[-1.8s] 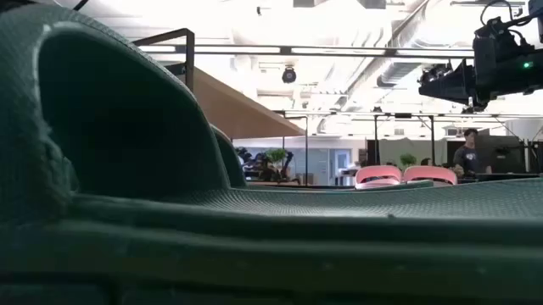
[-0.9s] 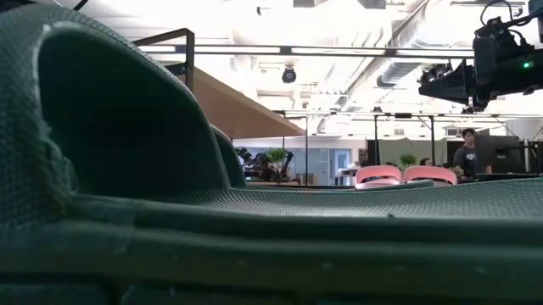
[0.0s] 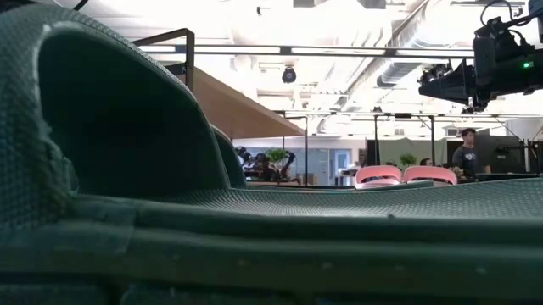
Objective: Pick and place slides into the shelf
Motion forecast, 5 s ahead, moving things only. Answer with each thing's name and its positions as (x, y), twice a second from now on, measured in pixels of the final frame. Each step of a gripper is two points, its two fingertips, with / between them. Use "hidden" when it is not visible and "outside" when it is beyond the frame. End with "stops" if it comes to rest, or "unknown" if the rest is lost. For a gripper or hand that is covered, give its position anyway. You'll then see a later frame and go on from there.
robot's left gripper: (147, 87)/(147, 87) (147, 60)/(147, 60) outside outside outside outside outside outside outside stops
robot's right gripper: (418, 91)/(418, 91) (418, 69)/(418, 69) (441, 3)/(441, 3) outside (389, 5)/(394, 4) (391, 85)/(396, 82) (383, 157)/(388, 153) (386, 167)/(390, 161) (380, 169)/(384, 164) (378, 171)/(382, 166) (385, 173)/(388, 167)

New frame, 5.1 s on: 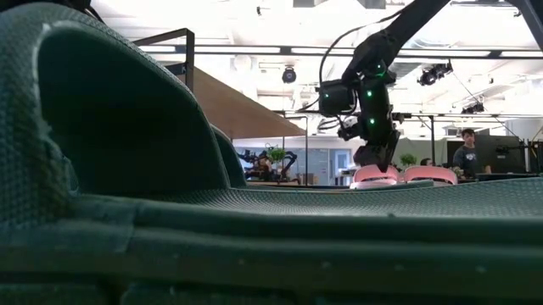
pink slide sandal: (376, 179) (377, 176) (382, 146) (398, 55) (406, 30) (362, 131) (319, 158) (302, 169) (283, 165) (272, 178) (285, 178)
robot's right gripper: (384, 174)/(387, 168) (389, 180)/(390, 177) (389, 157)/(389, 157) (391, 75)/(391, 75) (379, 59)/(379, 59) (321, 134)/(321, 134) (275, 147)/(275, 147) (256, 165)/(256, 165) (240, 160)/(239, 156) (247, 169)/(246, 163) (257, 168)/(256, 163)

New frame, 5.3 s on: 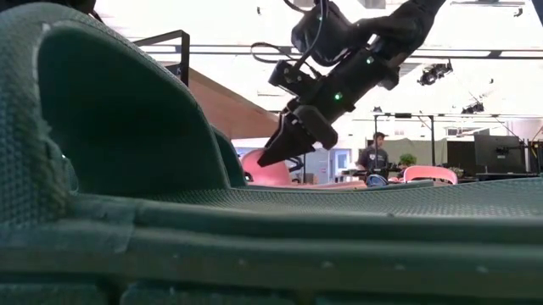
pink slide sandal: (293, 178) (288, 179) (288, 179) (285, 179) (271, 179) (257, 179) (257, 179) (257, 179) (255, 179) (246, 179) (236, 179)
robot's right gripper: (259, 163)/(258, 159) (269, 147)/(268, 147) (335, 141)/(336, 143) (304, 188)/(304, 188) (263, 192)/(263, 192) (256, 184)/(256, 184) (278, 201)/(278, 201) (345, 176)/(345, 176) (324, 179)/(324, 179) (307, 194)/(307, 194) (294, 197)/(294, 197)

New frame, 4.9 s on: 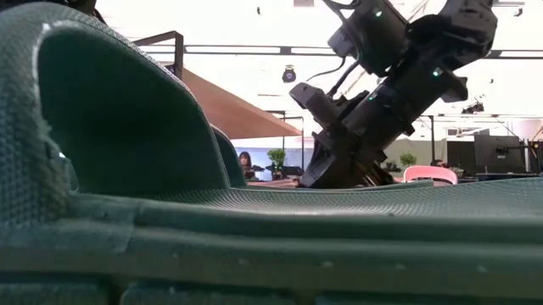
pink slide sandal: (238, 179) (227, 179) stops
pink slide sandal: (430, 179) (430, 179) (430, 179) (430, 179) (430, 179) (430, 179) (430, 179) (416, 149) (395, 104) (409, 66) (381, 101)
robot's right gripper: (296, 199)/(296, 199) (284, 191)/(284, 191) (339, 137)/(339, 137) (400, 121)/(403, 121) (421, 156)/(430, 150) (432, 178)/(437, 166) (434, 184)/(440, 173) (428, 179)/(428, 178) (390, 118)/(390, 118) (375, 67)/(375, 67) (328, 120)/(328, 120)

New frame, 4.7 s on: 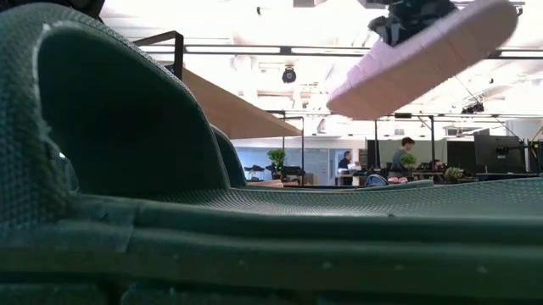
pink slide sandal: (419, 61) (362, 120) (314, 168) (304, 170) (294, 172) (292, 173) (293, 177) stops
robot's right gripper: (377, 78)/(377, 78) (311, 136)/(311, 136) (276, 156)/(276, 156) (268, 172)/(268, 172) (246, 164)/(246, 164) (249, 165)/(249, 165) (246, 168)/(244, 162) (254, 167)/(250, 158) (280, 149)/(275, 143) (346, 87)/(346, 88) (376, 144)/(376, 144)

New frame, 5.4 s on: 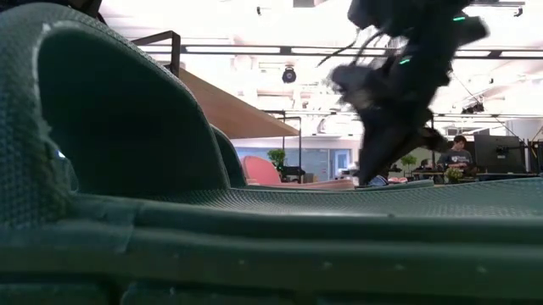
pink slide sandal: (293, 180) (293, 180) (283, 180) (242, 180) (238, 180) stops
robot's right gripper: (364, 181)/(364, 181) (381, 180)/(381, 180) (345, 193)/(345, 193) (298, 191)/(298, 191) (291, 184)/(291, 184) (316, 138)/(316, 138) outside outside outside outside outside

